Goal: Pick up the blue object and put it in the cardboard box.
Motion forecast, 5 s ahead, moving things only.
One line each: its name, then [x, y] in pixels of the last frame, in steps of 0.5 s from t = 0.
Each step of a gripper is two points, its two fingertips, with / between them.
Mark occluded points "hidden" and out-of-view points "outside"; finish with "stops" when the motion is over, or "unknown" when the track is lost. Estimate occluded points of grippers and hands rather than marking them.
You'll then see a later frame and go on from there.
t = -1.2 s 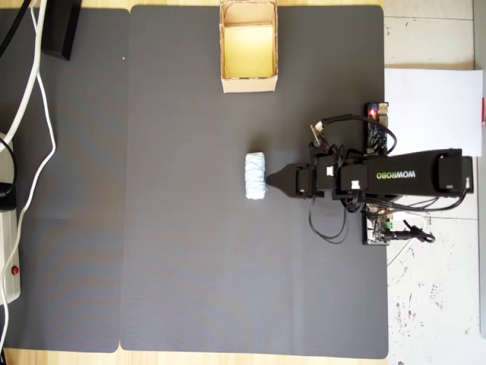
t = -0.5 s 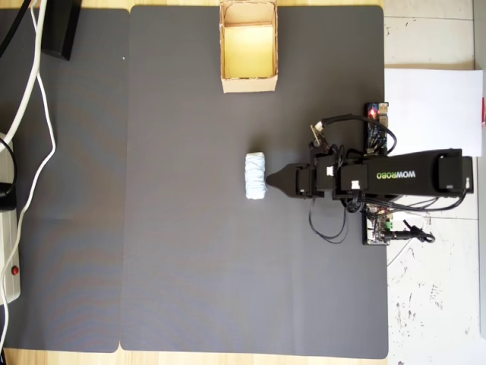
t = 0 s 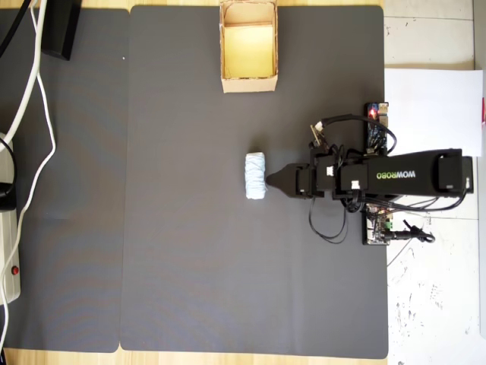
light blue spool of string: [255, 176] [255, 176] [255, 176] [255, 176] [255, 176] [255, 176] [255, 176] [254, 175] [257, 172] [263, 160] [259, 110]
black robot gripper: [266, 180]/[269, 181] [266, 180]/[269, 181] [266, 180]/[269, 181] [264, 177]/[268, 178] [260, 172]/[267, 173] [251, 174]/[265, 175] [243, 176]/[264, 177] [243, 177]/[262, 177] [247, 176]/[265, 176] [252, 162]/[269, 165] [249, 107]/[264, 116]

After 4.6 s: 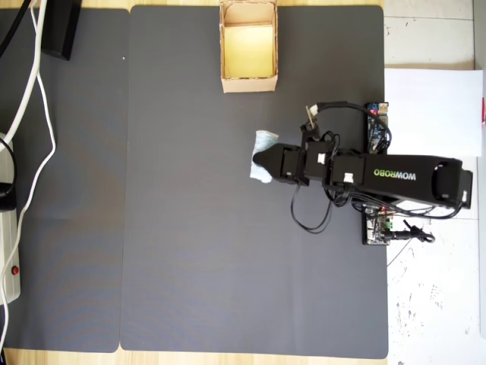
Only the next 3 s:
light blue spool of string: [264, 157] [258, 98] [253, 55] [246, 54] [242, 62] stops
black robot gripper: [254, 158]/[270, 162] [248, 94]/[263, 105] [246, 47]/[259, 67] [242, 45]/[254, 69] [242, 109]/[253, 125] [250, 157]/[259, 165] [261, 176]/[266, 179]

